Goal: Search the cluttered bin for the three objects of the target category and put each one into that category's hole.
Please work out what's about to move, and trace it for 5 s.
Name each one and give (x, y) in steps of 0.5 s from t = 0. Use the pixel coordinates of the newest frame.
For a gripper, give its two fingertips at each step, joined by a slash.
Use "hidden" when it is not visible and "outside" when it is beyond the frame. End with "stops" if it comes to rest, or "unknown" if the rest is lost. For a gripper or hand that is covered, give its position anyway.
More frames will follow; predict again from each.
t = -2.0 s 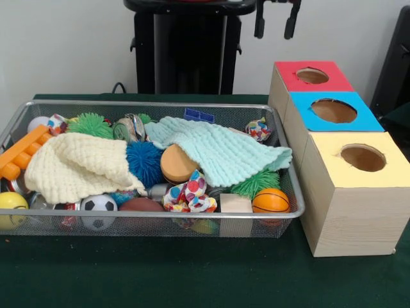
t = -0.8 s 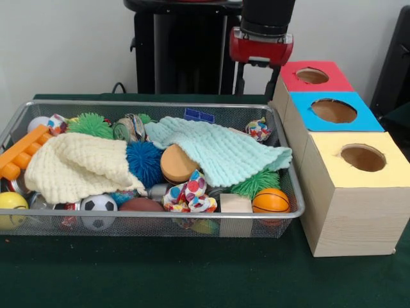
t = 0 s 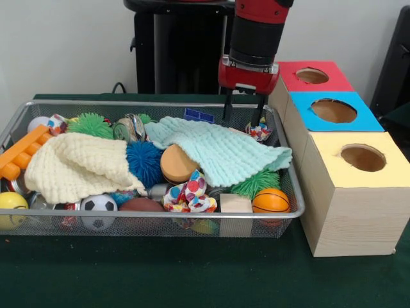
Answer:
gripper: (249, 126)/(228, 122) (251, 134)/(229, 130) (261, 147)/(241, 144) (263, 149)/(242, 145) (262, 149)/(242, 145) (261, 147)/(241, 140) (257, 142)/(239, 134) (256, 141)/(239, 134) (255, 142)/(240, 133) (261, 128)/(249, 117) (260, 112)/(252, 100)

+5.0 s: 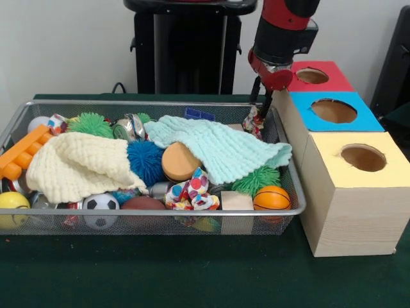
crumpled polka-dot paper: (254, 124) (250, 130) (249, 134) (249, 132) (249, 131) (248, 130) (248, 128) (248, 127) (248, 124) (248, 119) (251, 119)
gripper: (259, 114)/(251, 102) (244, 127)/(237, 115) (245, 137)/(236, 126) (249, 135)/(240, 124) (246, 131)/(242, 127) (243, 127)/(241, 125) (243, 125)/(240, 123) (243, 121)/(240, 119) (243, 119)/(240, 117) (244, 111)/(241, 109) (250, 102)/(250, 102)

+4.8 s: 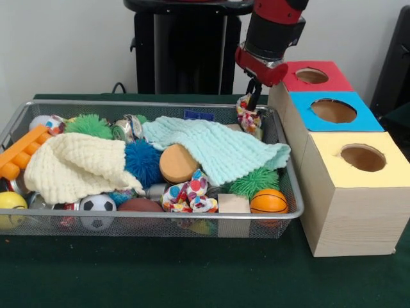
crumpled polka-dot paper: (249, 116) (253, 124) (255, 128) stops
gripper: (248, 105)/(247, 104) (245, 102)/(242, 100) (249, 107)/(235, 98) (251, 107)/(236, 98) (259, 110)/(243, 102) (261, 118)/(244, 110) (260, 138)/(243, 130) (268, 148)/(252, 140) (266, 146)/(251, 136) (269, 124)/(256, 113) (262, 123)/(250, 111)

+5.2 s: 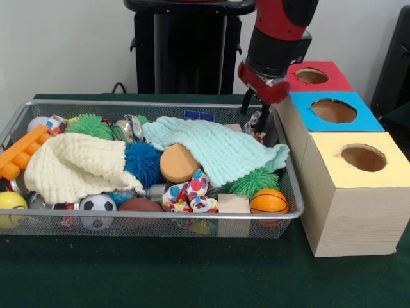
crumpled polka-dot paper: (255, 128) (255, 132) (256, 131) (256, 132) (257, 131) (256, 122) (254, 110) (256, 103) (275, 87) (305, 69) (339, 70)
gripper: (253, 129)/(241, 118) (250, 140)/(239, 128) (256, 140)/(245, 129) (256, 140)/(246, 129) (251, 134)/(251, 134) (250, 118)/(250, 118) (248, 106)/(248, 106) (250, 101)/(250, 101) (270, 82)/(270, 82) (301, 63)/(301, 63) (331, 58)/(331, 58)

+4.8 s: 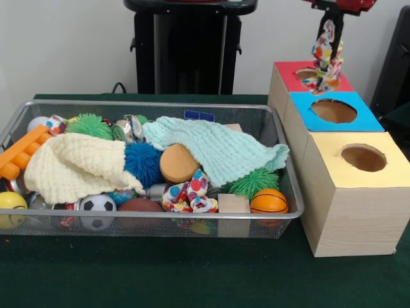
crumpled polka-dot paper: (325, 62) (361, 83) (389, 116) (391, 142) (385, 147) (384, 142) (381, 143) (377, 145) (365, 143) (353, 141) (352, 140)
gripper: (317, 58)/(317, 58) (354, 72)/(354, 72) (384, 109)/(384, 109) (385, 137)/(385, 137) (379, 141)/(379, 141) (380, 134)/(380, 134) (374, 134)/(374, 134) (374, 138)/(374, 138) (359, 138)/(359, 138) (340, 135)/(340, 135) (340, 136)/(340, 136)

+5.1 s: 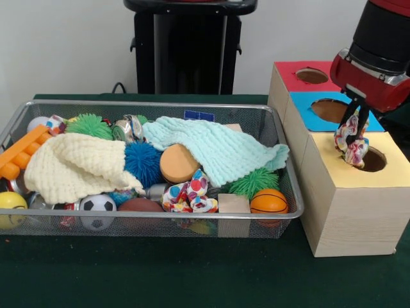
crumpled polka-dot paper: (352, 141) (353, 144) (361, 146) (367, 144) (371, 144) (368, 143) (361, 142) (361, 142) (361, 142) (361, 142) (358, 146)
gripper: (341, 137)/(341, 137) (342, 142)/(342, 142) (354, 150)/(334, 135) (361, 149)/(339, 135) (394, 143)/(370, 130) outside/(385, 120) (390, 118)/(385, 116) (380, 112)/(380, 112) (379, 113)/(379, 113) (376, 117)/(376, 117) (363, 131)/(363, 131)

